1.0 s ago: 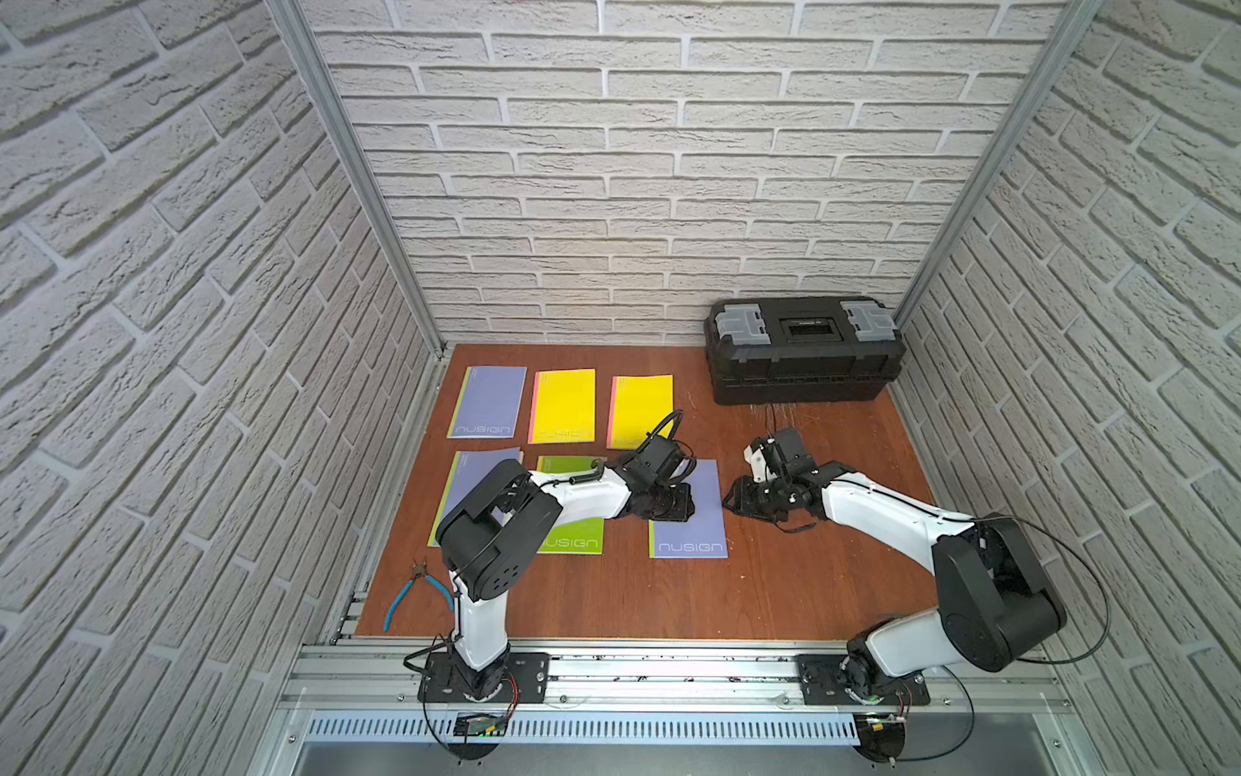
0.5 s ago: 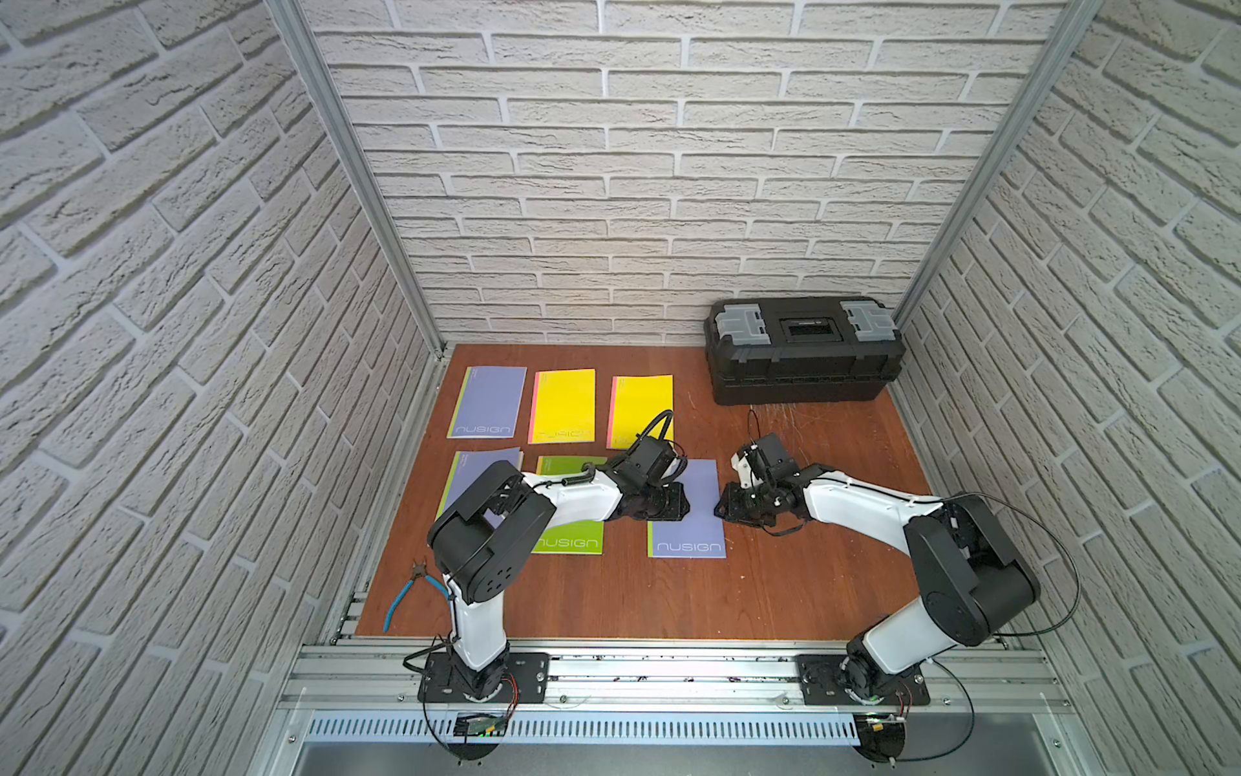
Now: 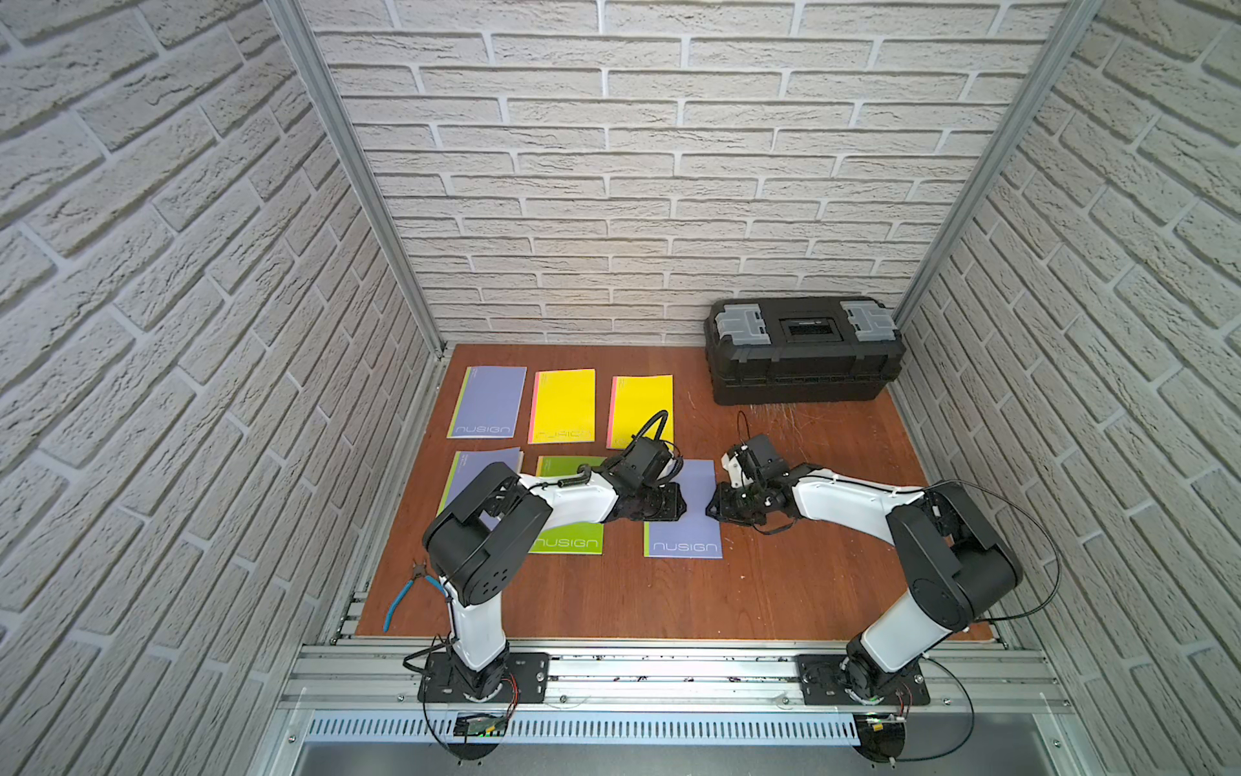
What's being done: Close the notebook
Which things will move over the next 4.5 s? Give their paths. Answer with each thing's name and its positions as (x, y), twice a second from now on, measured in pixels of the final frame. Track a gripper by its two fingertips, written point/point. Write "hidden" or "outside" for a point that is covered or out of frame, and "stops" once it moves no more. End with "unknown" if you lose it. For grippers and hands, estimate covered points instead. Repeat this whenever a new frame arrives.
lavender notebook: (683, 508) (663, 504) stops
robot's left gripper: (670, 508)/(683, 508) (652, 506)/(665, 504) (645, 506)/(660, 505) (633, 481)/(657, 481) (561, 435)/(602, 435) (489, 421)/(546, 417) (456, 426)/(510, 414) (448, 454)/(497, 443) (459, 460)/(506, 452) (469, 462)/(514, 456)
robot's right gripper: (706, 513)/(716, 515) (687, 509)/(696, 511) (683, 508)/(694, 510) (695, 483)/(710, 484) (717, 455)/(751, 455) (762, 430)/(810, 432) (802, 412)/(853, 420) (810, 409)/(861, 416) (798, 433)/(845, 435) (794, 440)/(840, 441)

